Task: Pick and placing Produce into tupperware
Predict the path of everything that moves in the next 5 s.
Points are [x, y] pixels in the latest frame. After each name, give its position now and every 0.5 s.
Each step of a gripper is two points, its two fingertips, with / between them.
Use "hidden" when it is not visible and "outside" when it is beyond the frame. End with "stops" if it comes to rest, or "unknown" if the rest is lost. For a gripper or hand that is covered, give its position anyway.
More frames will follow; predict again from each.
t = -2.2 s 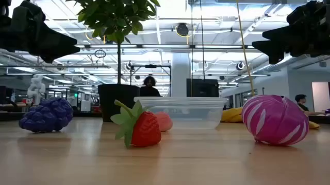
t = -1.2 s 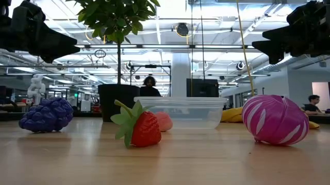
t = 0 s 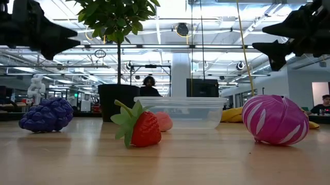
robot's left gripper: [81, 39]/[77, 30] [81, 36]/[78, 25] [65, 24]/[61, 12] [44, 62]/[43, 56] [44, 66]/[44, 60] [20, 79]/[22, 70] outside [8, 77]/[12, 54] [16, 88]/[26, 67] [27, 80]/[38, 57] [20, 42]/[36, 27]
robot's right gripper: [262, 33]/[253, 47] outside/[261, 10] outside [232, 10]/[226, 18] [236, 21]/[230, 28] [237, 20]/[230, 28] [241, 14]/[234, 22] [249, 30]/[240, 35] [245, 26]/[236, 31] stops

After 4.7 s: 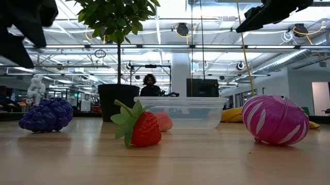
robot's left gripper: [30, 66]/[41, 44] [15, 46]/[34, 40] [41, 56]/[59, 48] [49, 61]/[68, 53] [46, 76]/[62, 73] [47, 76]/[63, 72] [59, 74]/[76, 68] [56, 75]/[72, 67] [24, 77]/[59, 73] [47, 76]/[77, 68] [25, 91]/[58, 90]

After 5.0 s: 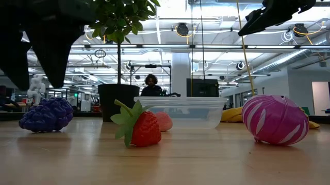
robot's left gripper: [25, 91]/[58, 90] [35, 95]/[65, 95] [42, 97]/[68, 93] [37, 95]/[66, 95] [36, 96]/[67, 95] [22, 104]/[55, 107] [38, 105]/[69, 105] [42, 105]/[71, 104] [40, 106]/[71, 105] [41, 106]/[71, 105] [36, 118]/[68, 118]

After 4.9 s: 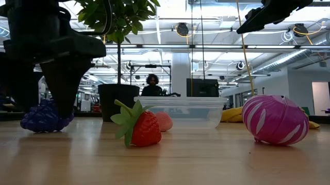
purple toy grapes: [48, 116] [48, 116] [49, 116] [52, 116] [55, 116] [58, 116] [62, 116] [61, 116] [65, 116] [82, 103] [106, 76]
robot's left gripper: [35, 118]/[67, 118] [41, 118]/[71, 118] [42, 118]/[66, 118] [44, 118]/[67, 118] [50, 114]/[74, 112] [49, 114]/[73, 113] [53, 115]/[77, 112] [53, 126]/[77, 123] [59, 125]/[80, 122] [77, 113]/[98, 107] [105, 86]/[128, 72]

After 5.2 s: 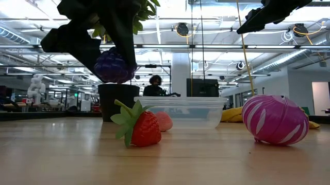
purple toy grapes: [115, 66] [114, 66] [135, 62] [147, 38] [158, 21] [161, 44] [165, 60] [170, 54] [180, 62] [178, 70] [170, 80]
robot's left gripper: [111, 80]/[133, 66] [110, 80]/[132, 66] [131, 77]/[151, 61] [144, 42]/[162, 26] [158, 35]/[173, 20] [159, 64]/[175, 56] [160, 68]/[178, 63] [166, 57]/[185, 50] [175, 67]/[195, 61] [173, 76]/[194, 71] [167, 86]/[187, 83]

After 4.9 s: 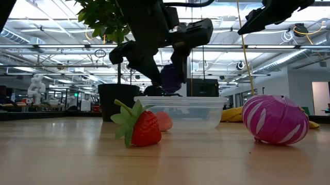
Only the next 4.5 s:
purple toy grapes: [171, 79] [167, 86] [165, 91] [164, 97] [165, 100] [167, 101] [167, 102] [167, 102] [167, 101] [173, 108]
robot's left gripper: [165, 83]/[186, 81] [160, 91]/[181, 89] [158, 96]/[178, 95] [156, 101]/[177, 100] [158, 105]/[179, 104] [160, 106]/[180, 105] [159, 108]/[180, 108] [160, 107]/[180, 106] [160, 105]/[181, 105] [159, 104]/[183, 103]

